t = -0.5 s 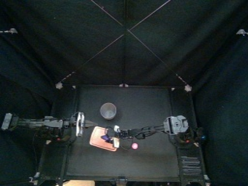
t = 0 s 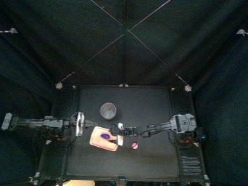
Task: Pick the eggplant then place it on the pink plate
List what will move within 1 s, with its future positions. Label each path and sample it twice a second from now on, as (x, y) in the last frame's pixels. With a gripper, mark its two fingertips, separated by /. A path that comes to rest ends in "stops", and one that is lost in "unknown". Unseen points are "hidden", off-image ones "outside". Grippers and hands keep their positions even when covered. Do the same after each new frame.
right gripper: (108, 131)/(107, 141) (131, 121)/(131, 131) (145, 121)/(146, 133)

